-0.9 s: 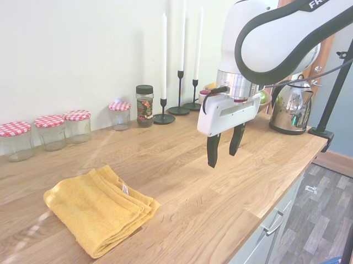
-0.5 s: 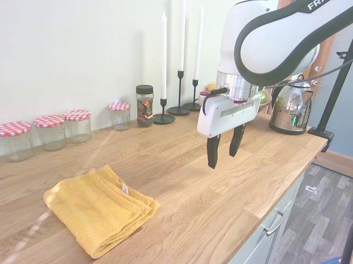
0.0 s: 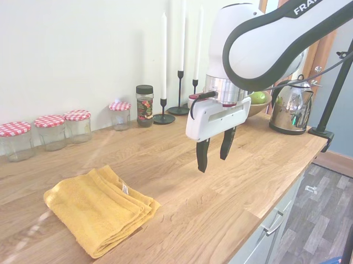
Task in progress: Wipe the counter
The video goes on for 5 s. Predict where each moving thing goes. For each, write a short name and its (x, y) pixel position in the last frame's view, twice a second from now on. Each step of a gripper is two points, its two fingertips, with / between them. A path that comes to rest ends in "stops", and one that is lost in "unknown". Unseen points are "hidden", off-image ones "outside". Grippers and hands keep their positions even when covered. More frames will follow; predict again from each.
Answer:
yellow folded towel: (100, 210) (100, 210) (100, 210) (100, 210) (100, 210) (101, 209) (104, 207) (107, 205) (108, 204) (141, 185) (180, 160)
robot gripper: (203, 172)/(223, 160) (156, 179)/(182, 165) (109, 186)/(141, 170) (83, 202)/(118, 182) (80, 210)/(115, 187) (82, 209)/(114, 187) (88, 205)/(110, 187) (94, 201)/(106, 187) (95, 200)/(105, 187) (129, 181)/(137, 170) (170, 155)/(176, 146)

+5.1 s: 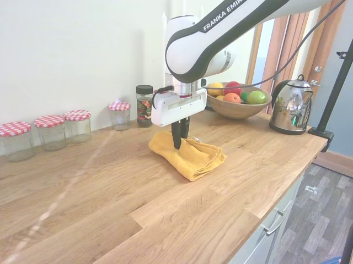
yellow folded towel: (188, 155) (205, 147) (227, 140) (243, 136) (244, 136) (228, 141) (203, 154) (167, 172) (124, 190) (101, 200) (99, 201)
robot gripper: (178, 149)/(184, 141) (196, 142)/(202, 134) (217, 139)/(222, 132) (235, 136)/(239, 129) (235, 135)/(241, 128) (219, 141)/(224, 133) (193, 153)/(199, 144) (156, 171)/(163, 161) (113, 187)/(120, 175) (89, 197)/(97, 184) (86, 198)/(98, 183)

